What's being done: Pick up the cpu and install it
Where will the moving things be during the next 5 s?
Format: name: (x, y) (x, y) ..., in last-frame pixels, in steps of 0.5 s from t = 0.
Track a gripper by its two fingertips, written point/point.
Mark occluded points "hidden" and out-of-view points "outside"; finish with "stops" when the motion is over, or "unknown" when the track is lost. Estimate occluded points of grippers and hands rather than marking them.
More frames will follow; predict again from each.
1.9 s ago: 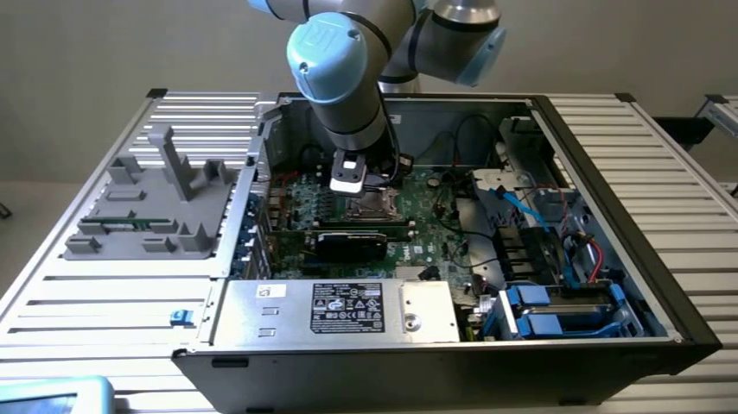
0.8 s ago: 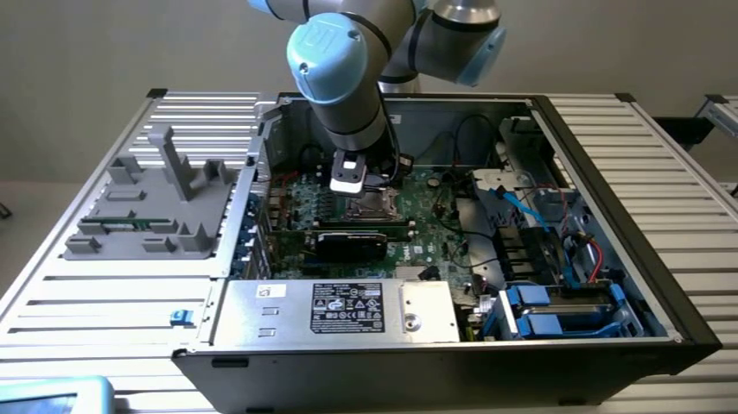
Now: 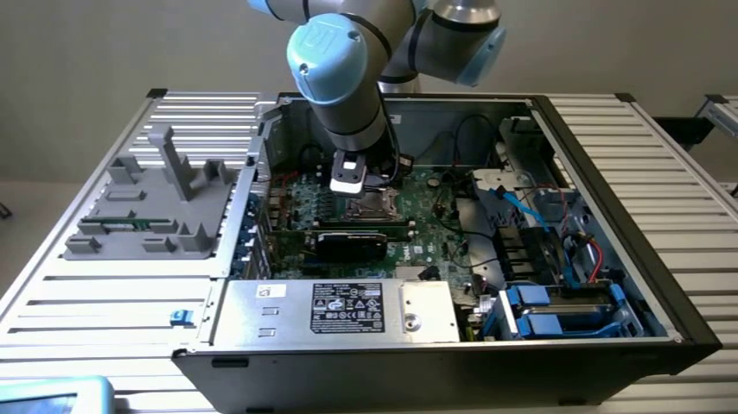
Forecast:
gripper: (380, 184)/(381, 184) (380, 184)/(381, 184) (380, 184)/(381, 184) (380, 183)/(381, 183) (381, 176)/(382, 176) (381, 170)/(382, 170) (380, 167)/(381, 167) (376, 170)/(377, 171) (369, 172)/(370, 172) (369, 165)/(370, 165) (369, 160)/(370, 160)

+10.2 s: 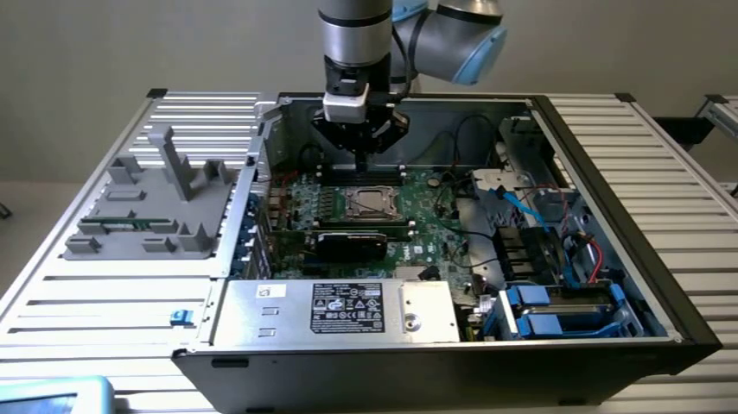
gripper: (362, 170)/(363, 170) (361, 170)/(362, 171) (359, 173)/(360, 173) (359, 175)/(360, 175) (359, 173)/(360, 173) (359, 175)/(360, 175) (355, 179)/(356, 179) (355, 183)/(356, 183) (355, 186)/(356, 186) (355, 189)/(356, 189) (355, 194)/(356, 195)

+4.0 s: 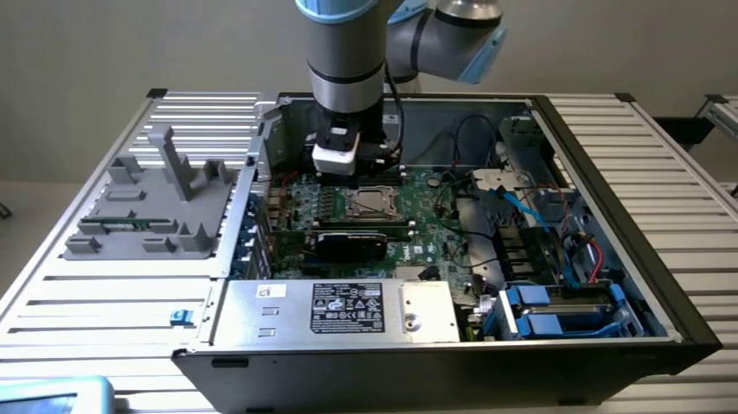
gripper: (355, 186)/(356, 186) (355, 189)/(356, 189) (355, 194)/(356, 195) (355, 200)/(356, 201) (355, 202)/(355, 202) (349, 204)/(350, 204) (348, 204)/(349, 204) (348, 206)/(348, 207) (345, 209)/(346, 209) stops

